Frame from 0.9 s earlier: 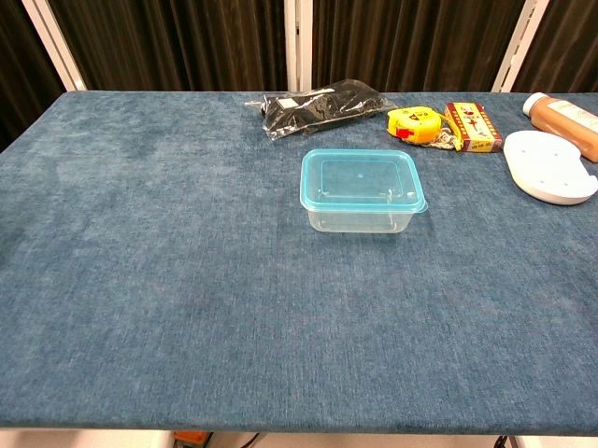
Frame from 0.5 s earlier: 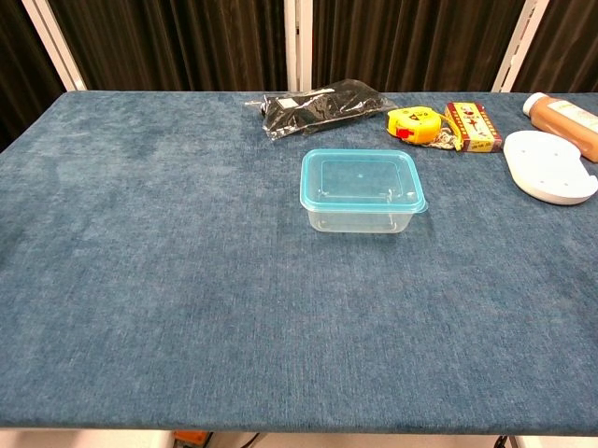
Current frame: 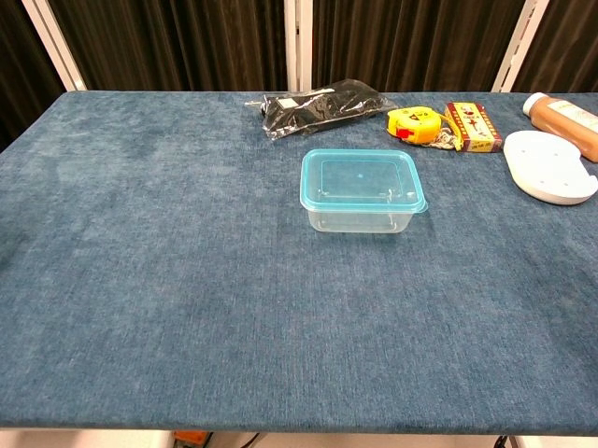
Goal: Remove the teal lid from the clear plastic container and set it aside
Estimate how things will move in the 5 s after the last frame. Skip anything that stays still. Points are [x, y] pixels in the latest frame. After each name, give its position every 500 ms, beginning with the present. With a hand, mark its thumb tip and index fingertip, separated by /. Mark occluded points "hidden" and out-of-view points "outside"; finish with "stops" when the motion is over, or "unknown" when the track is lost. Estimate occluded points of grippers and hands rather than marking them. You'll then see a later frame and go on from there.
teal lid: [362, 179] [362, 179] [332, 177] [278, 173] [278, 173] [278, 173] [278, 173] [294, 184] [312, 197] [317, 202] [316, 203]
clear plastic container: [361, 194] [361, 194] [331, 192] [278, 188] [278, 189] [278, 189] [278, 189] [293, 200] [311, 212] [316, 217] [315, 217]
left hand: outside outside outside outside [138, 191]/[208, 85] [222, 201]/[285, 119] [240, 209]/[294, 135] [264, 226]/[308, 153] [284, 242]/[324, 164] [289, 248]/[328, 168] [287, 248]/[329, 168]
right hand: outside [489, 183]/[448, 91] [394, 188]/[345, 102] [371, 170]/[340, 82] [516, 103]/[570, 0] outside [568, 161]/[531, 34] [485, 196]/[446, 68] [402, 238]/[358, 112] [378, 251]/[330, 130] [373, 255]/[313, 135]

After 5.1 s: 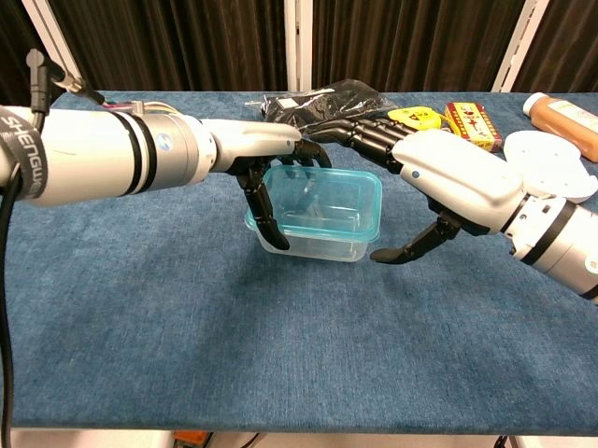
teal lid: [316, 203] [313, 205] [313, 205] [312, 202] [313, 197] [319, 192] [321, 186] [329, 165] [356, 146] [424, 147] [442, 188]
left hand: [287, 247]/[329, 168] [284, 249]/[328, 170] [283, 249]/[328, 172] [282, 248]/[326, 170] [282, 248]/[327, 168] [287, 245]/[333, 162] [286, 245]/[336, 159] [272, 229]/[325, 142] [235, 196]/[284, 105] [167, 163]/[205, 68] [91, 160]/[116, 58]
right hand: [372, 256]/[309, 136] [368, 253]/[301, 136] [366, 255]/[296, 141] [363, 245]/[297, 128] [360, 235]/[305, 133] [358, 223]/[345, 183] [363, 210]/[361, 188] [375, 192]/[380, 177] [409, 178]/[411, 163] [471, 177]/[471, 160] [499, 218]/[458, 117]

